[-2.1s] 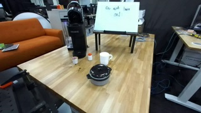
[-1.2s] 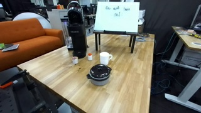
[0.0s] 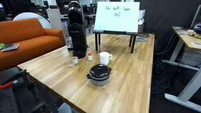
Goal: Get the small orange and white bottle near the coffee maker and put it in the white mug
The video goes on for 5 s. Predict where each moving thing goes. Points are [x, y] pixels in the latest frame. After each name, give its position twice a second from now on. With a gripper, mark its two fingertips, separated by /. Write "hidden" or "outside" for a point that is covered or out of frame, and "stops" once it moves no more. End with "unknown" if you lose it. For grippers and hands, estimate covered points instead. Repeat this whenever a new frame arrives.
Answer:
gripper: [68, 14]/[63, 14] [69, 13]/[65, 14] [81, 20]/[78, 19] [86, 26]/[83, 24] [86, 27]/[83, 26] [89, 35]/[87, 33] [91, 39]/[90, 36] [91, 39]/[90, 36] [89, 44]/[89, 40] [91, 47]/[90, 43] [92, 46]/[92, 42]

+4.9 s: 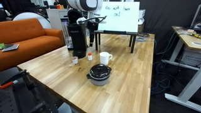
gripper: [91, 47]/[91, 42] [94, 47]/[96, 42] [93, 49]/[95, 44] [94, 51]/[96, 46] [94, 55]/[97, 50] [92, 55]/[94, 50] [92, 60]/[94, 54] [92, 59]/[95, 54] [89, 60]/[92, 55] [91, 60]/[94, 55] [90, 59]/[93, 53]

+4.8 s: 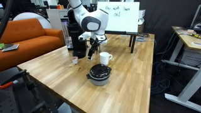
small white bottle with orange cap: [90, 57] [90, 57] [90, 57] [90, 57] [92, 54] [94, 49] [97, 44] [102, 42] [103, 46] [104, 48] hidden
gripper: [90, 59]/[93, 54] [90, 59]/[93, 54] [88, 60]/[91, 54] [88, 60]/[91, 56] [90, 59]/[91, 57] [91, 56]/[92, 54] [95, 47]/[96, 45] [102, 44]/[103, 42] [101, 49]/[102, 47] [104, 50]/[104, 48] [103, 55]/[103, 53]

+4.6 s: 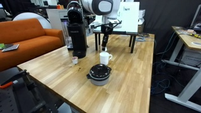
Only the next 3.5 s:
gripper: [104, 51]/[104, 49] [103, 56]/[103, 53] [104, 55]/[105, 52] [104, 53]/[106, 48] [92, 52]/[95, 47] [77, 55]/[81, 48] [59, 51]/[66, 43] unknown

